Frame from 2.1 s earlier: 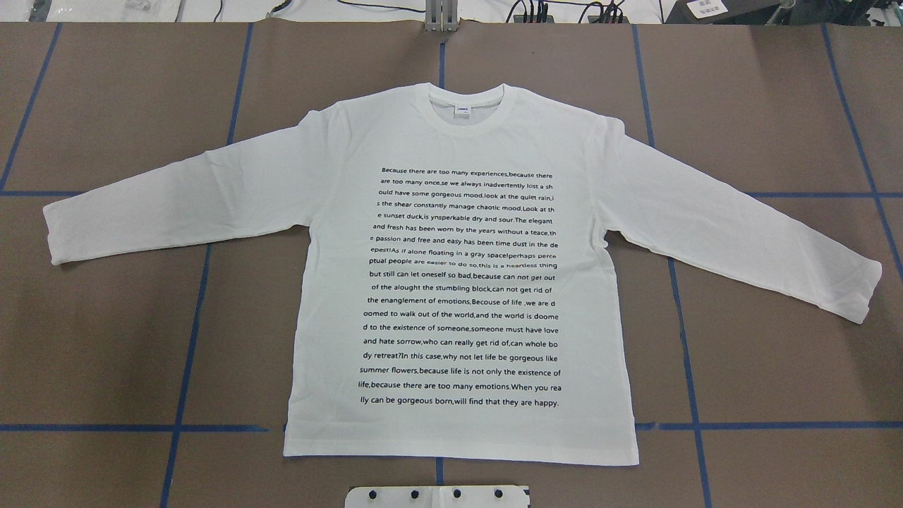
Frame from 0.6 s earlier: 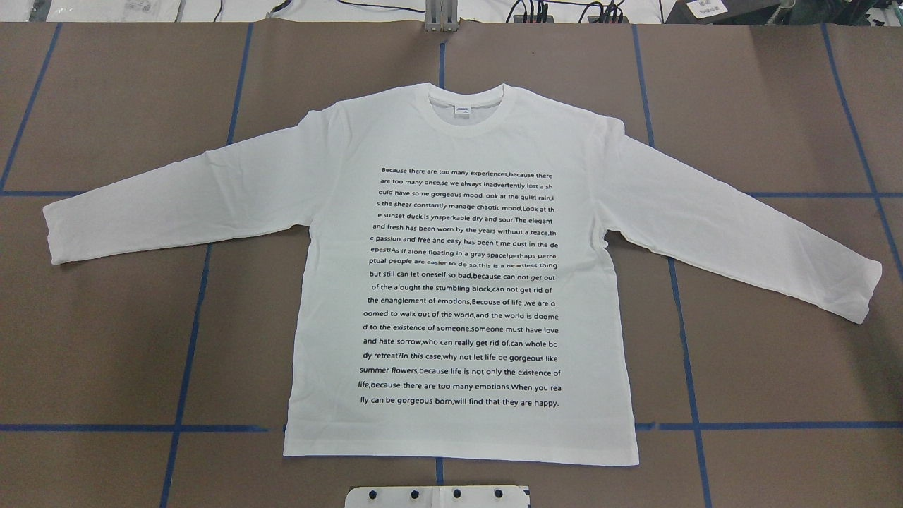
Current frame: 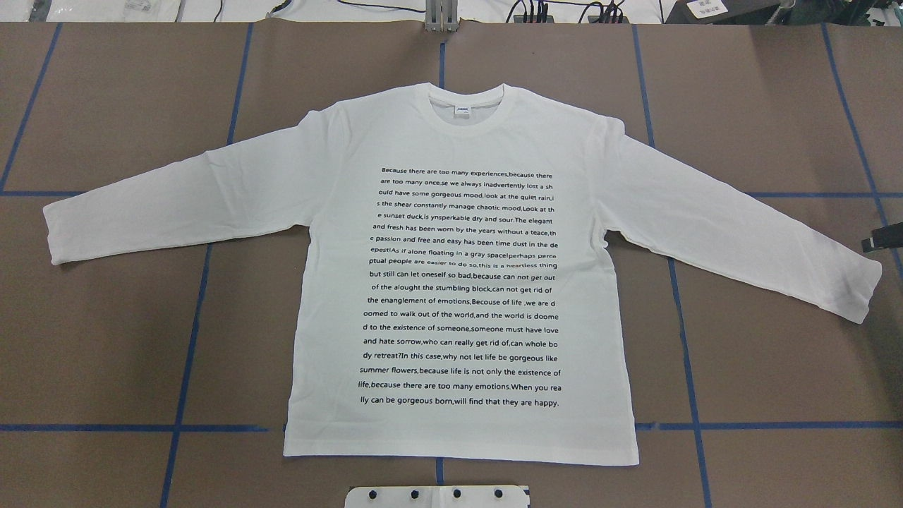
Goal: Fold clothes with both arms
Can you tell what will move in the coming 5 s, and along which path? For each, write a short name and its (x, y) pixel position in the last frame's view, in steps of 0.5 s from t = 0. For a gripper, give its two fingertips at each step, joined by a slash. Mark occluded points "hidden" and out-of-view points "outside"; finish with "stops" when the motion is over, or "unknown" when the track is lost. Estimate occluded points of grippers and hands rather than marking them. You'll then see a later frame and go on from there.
white printed long-sleeve shirt: (460, 265) (460, 265) (460, 265) (460, 265) (460, 265) (460, 264) (460, 264) (452, 265) (442, 267) (433, 268) (429, 270)
robot's right gripper: (867, 246)/outside (840, 255)/(887, 257) (853, 265)/(900, 268) (853, 267)/(895, 269) (852, 271)/(887, 272) (858, 272)/(865, 272) (843, 255)/(844, 255) (762, 202)/(763, 202) (589, 134)/(590, 134) (449, 143)/(451, 144) (394, 181)/(395, 181)

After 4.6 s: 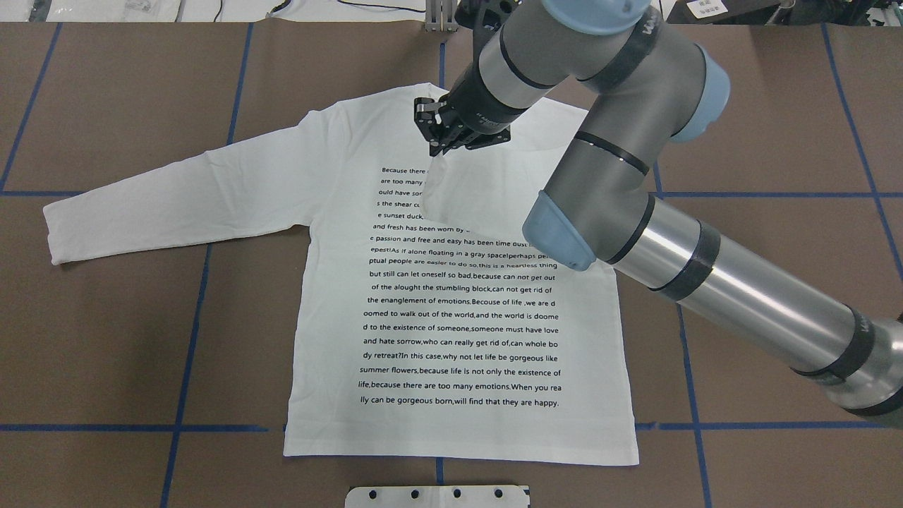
robot's left gripper: outside outside outside outside outside outside outside outside outside/(36, 161) (14, 182)/(64, 178) (36, 209)/(84, 202)
robot's right gripper: (437, 150)/(438, 150) (390, 182)/(392, 182) (361, 171)/(362, 172) (360, 181)/(361, 181) (354, 177)/(355, 177) (323, 182)/(350, 182) (324, 178)/(377, 180) (440, 151)/(491, 153) (575, 123)/(627, 116) (684, 97)/(734, 91) (709, 93)/(759, 86)

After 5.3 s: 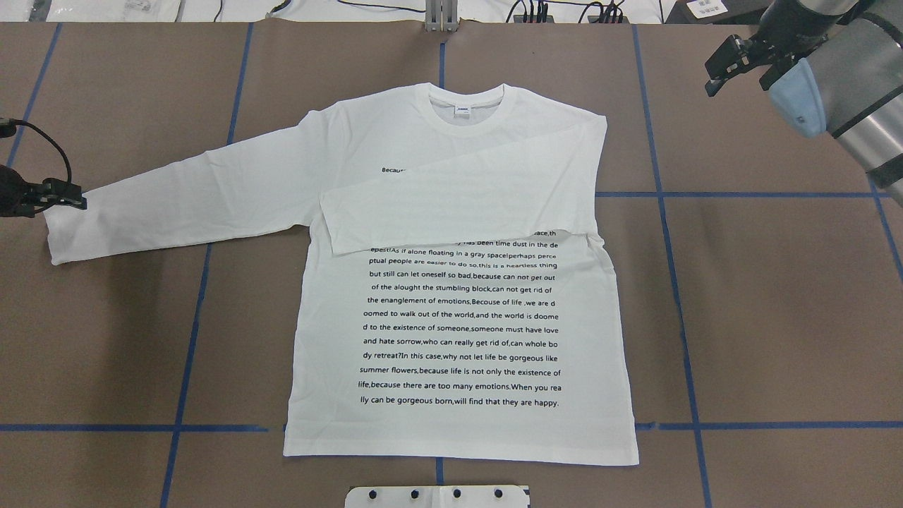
white printed long-sleeve shirt: (426, 271) (426, 271) (426, 271) (426, 271) (426, 271) (422, 271) (422, 271) (426, 271) (437, 272) (447, 274) (457, 279)
robot's left gripper: (36, 212)/(85, 206) (33, 217)/(80, 210) (31, 221)/(74, 215) (31, 223)/(69, 218) (38, 226)/(70, 222) (50, 223)/(63, 222) (65, 214)/(66, 213) (95, 195)/(96, 194) (204, 166)/(206, 165) (333, 126)/(335, 125) (436, 86)/(438, 85)

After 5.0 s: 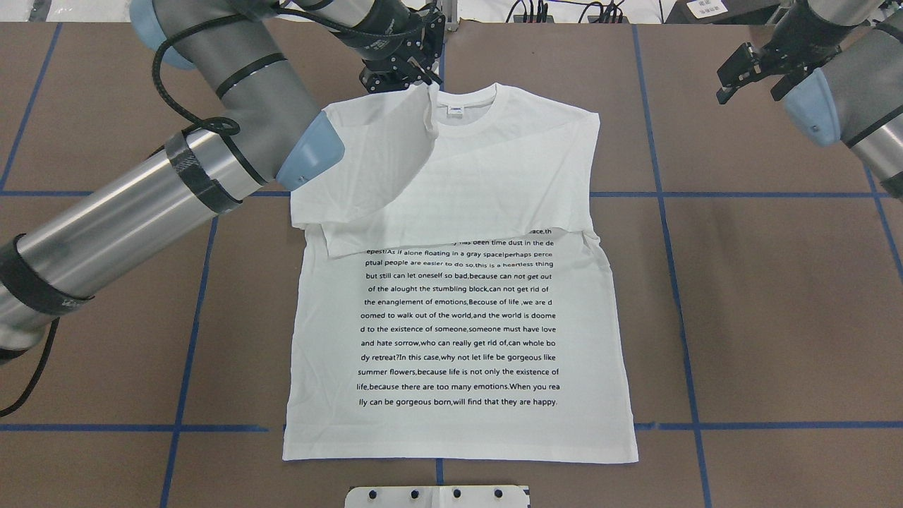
robot's left gripper: (434, 86)/(435, 84) (494, 116)/(495, 115) (521, 141)/(523, 140) (542, 177)/(544, 175) (548, 186)/(550, 183) (542, 205)/(571, 186) (511, 213)/(558, 184) (438, 232)/(488, 209) (315, 258)/(368, 252) (225, 287)/(279, 285) (193, 302)/(248, 299)
robot's right gripper: (721, 101)/(771, 97) (723, 104)/(774, 100) (730, 112)/(780, 109) (732, 116)/(783, 113) (734, 117)/(784, 115) (733, 116)/(783, 114) (732, 122)/(781, 121) (703, 177)/(757, 180) (663, 245)/(720, 254) (612, 318)/(670, 328) (590, 384)/(647, 392)

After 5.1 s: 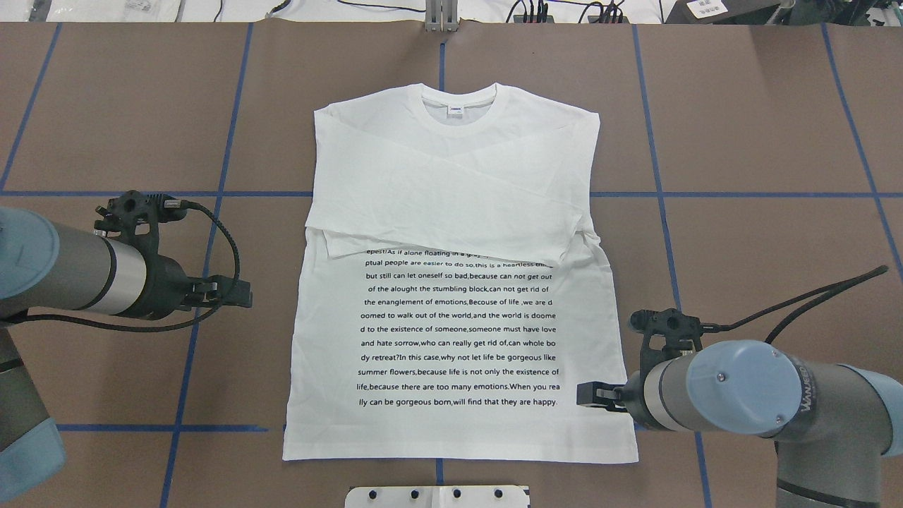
robot's left gripper: (194, 302)/(249, 300) (198, 304)/(253, 301) (199, 303)/(254, 301) (198, 304)/(253, 301) (201, 302)/(256, 300) (202, 301)/(258, 299) (203, 301)/(258, 299) (205, 301)/(260, 298) (220, 321)/(275, 309) (254, 408)/(310, 389) (268, 433)/(323, 416)
robot's right gripper: (589, 397)/(647, 404) (592, 415)/(648, 421) (595, 429)/(651, 437) (594, 441)/(649, 448) (602, 442)/(645, 449) (609, 443)/(649, 450) (614, 446)/(634, 450) (621, 449)/(624, 449) (616, 445)/(618, 446) (617, 421)/(619, 422) (614, 414)/(616, 414)

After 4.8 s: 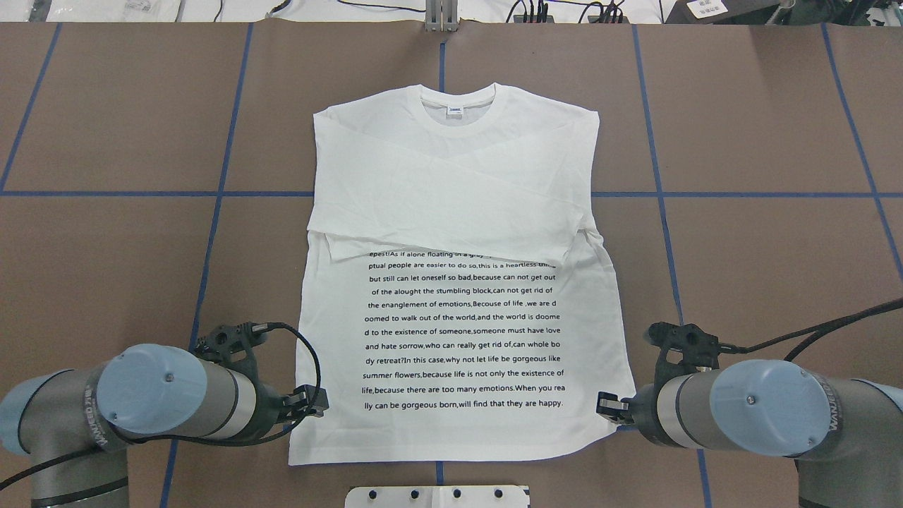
white printed long-sleeve shirt: (459, 282) (459, 282) (459, 282) (459, 282) (459, 281) (459, 281) (458, 281) (457, 281) (457, 281) (456, 299) (455, 325)
robot's left gripper: (264, 428)/(319, 410) (272, 446)/(327, 430) (276, 457)/(328, 442) (279, 459)/(326, 446) (282, 460)/(323, 448) (288, 459)/(318, 450) (291, 459)/(317, 452) (307, 457)/(312, 455) (312, 455)/(314, 454) (301, 462)/(303, 461) (285, 497)/(287, 496)
robot's right gripper: (614, 415)/(617, 416) (614, 413)/(616, 413) (614, 413)/(617, 413) (615, 412)/(617, 413) (615, 411)/(618, 411) (616, 408)/(618, 409) (616, 407)/(619, 408) (617, 407)/(619, 407) (614, 405)/(617, 406) (629, 415)/(631, 415) (664, 470)/(667, 471)

